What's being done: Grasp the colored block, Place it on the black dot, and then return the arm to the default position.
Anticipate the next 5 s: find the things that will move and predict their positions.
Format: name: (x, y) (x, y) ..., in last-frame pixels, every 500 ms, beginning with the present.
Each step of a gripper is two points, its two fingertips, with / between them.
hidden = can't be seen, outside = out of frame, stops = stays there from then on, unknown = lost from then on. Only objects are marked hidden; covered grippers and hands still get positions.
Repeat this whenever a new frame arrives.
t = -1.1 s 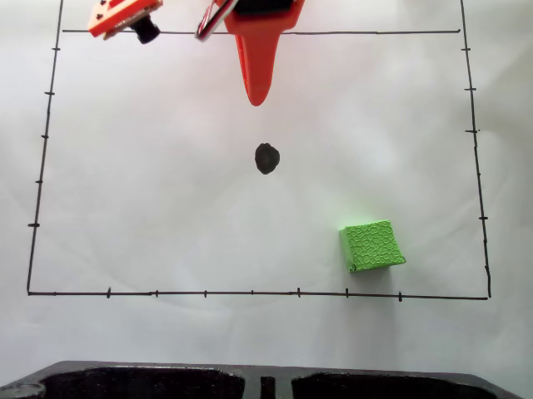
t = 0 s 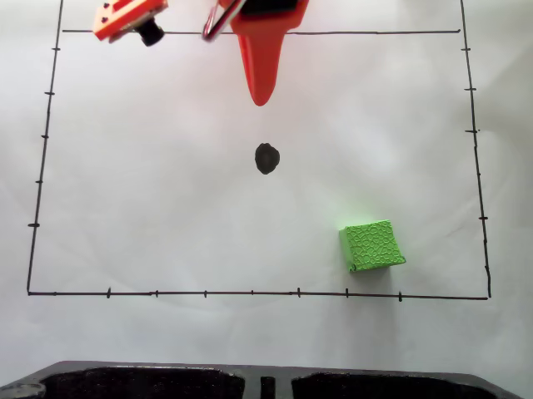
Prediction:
green textured block: (371, 246) (371, 246) (371, 246) (371, 246) (371, 246) (371, 246) (371, 246) (371, 246) (367, 242) (347, 215) (300, 164)
gripper: (263, 113)/(263, 113) (263, 117)/(263, 117) (285, 146)/(285, 146) (346, 186)/(346, 186) (353, 205)/(354, 235) (351, 207)/(352, 271) (358, 225)/(360, 286) (369, 227)/(372, 271) (363, 231)/(366, 258) (358, 202)/(362, 230) (293, 145)/(295, 172)

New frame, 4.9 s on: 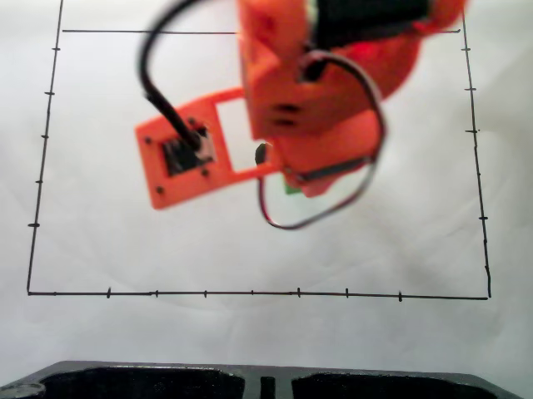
green textured block: (306, 165) (273, 159) (259, 155) stops
gripper: (305, 152)/(308, 179) (262, 139)/(262, 164) (259, 146)/(259, 171) (258, 132)/(260, 188) (247, 76)/(253, 153) (223, 43)/(228, 77) (214, 55)/(214, 55) (215, 79)/(215, 79) (219, 114)/(219, 114) stops

